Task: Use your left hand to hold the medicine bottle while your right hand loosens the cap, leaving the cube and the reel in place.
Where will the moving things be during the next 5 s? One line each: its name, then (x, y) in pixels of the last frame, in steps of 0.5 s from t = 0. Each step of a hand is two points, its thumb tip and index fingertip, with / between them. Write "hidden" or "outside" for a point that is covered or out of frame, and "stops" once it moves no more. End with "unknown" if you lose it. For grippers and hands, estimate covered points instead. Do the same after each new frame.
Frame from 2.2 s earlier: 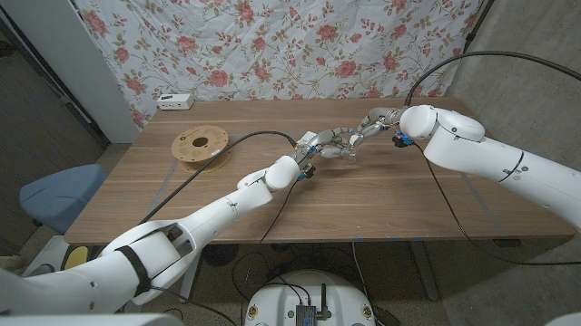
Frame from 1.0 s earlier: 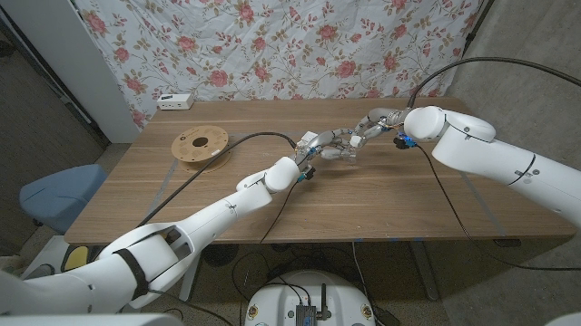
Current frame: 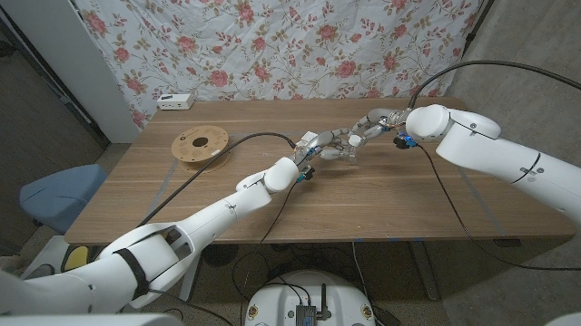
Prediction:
white bottle cap: (355, 140) (354, 139) (354, 138) (354, 138) (354, 137) (355, 136) (356, 135) (358, 132) (363, 129) (367, 126) (368, 127)
right hand: (360, 141)/(350, 135) (360, 140)/(350, 134) (360, 139)/(350, 133) (360, 139)/(350, 132) (360, 138)/(350, 131) (361, 137)/(350, 130) (361, 136)/(351, 129) (363, 134)/(353, 127) (367, 131)/(357, 124) (370, 129)/(361, 120) (371, 130)/(363, 121)

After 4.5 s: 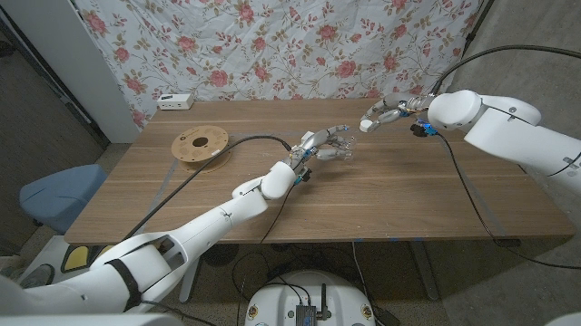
white bottle cap: (367, 126) (368, 127) (370, 128) (370, 130) (369, 132) (367, 135) (366, 138) (365, 141) (364, 143) (363, 146) (361, 149)
clear medicine bottle: (350, 149) (346, 150) (342, 150) (338, 151) (334, 154) (330, 157) (327, 159) (326, 161) stops
left hand: (351, 153)/(350, 128) (347, 154)/(344, 128) (343, 155)/(339, 128) (339, 157)/(334, 130) (336, 159)/(330, 132) (332, 161)/(325, 136) (331, 163)/(323, 138) (328, 163)/(320, 141) (328, 164)/(318, 143) stops
right hand: (370, 129)/(361, 120) (371, 130)/(363, 121) (372, 131)/(365, 123) (372, 132)/(366, 124) (370, 135)/(365, 127) (369, 138)/(364, 129) (367, 141)/(364, 133) (367, 143)/(362, 135) (366, 145)/(362, 137) (365, 147)/(361, 140) (364, 150)/(361, 143)

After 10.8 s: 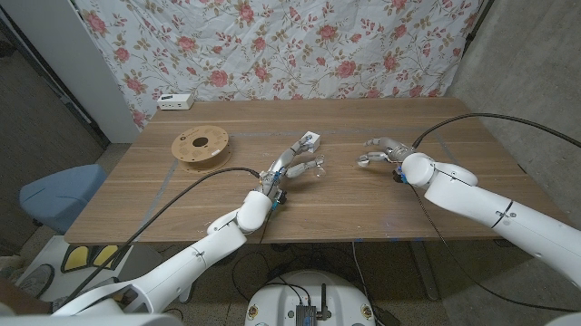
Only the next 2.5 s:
left hand: (323, 160)/(311, 137) (320, 156)/(309, 132) (316, 149)/(303, 126) (309, 140)/(297, 120) (300, 133)/(292, 116) (294, 129)/(288, 113)
right hand: (357, 158)/(365, 143) (356, 151)/(362, 136) (355, 143)/(361, 129) (354, 130)/(363, 120) (356, 120)/(364, 113) (359, 114)/(366, 110)

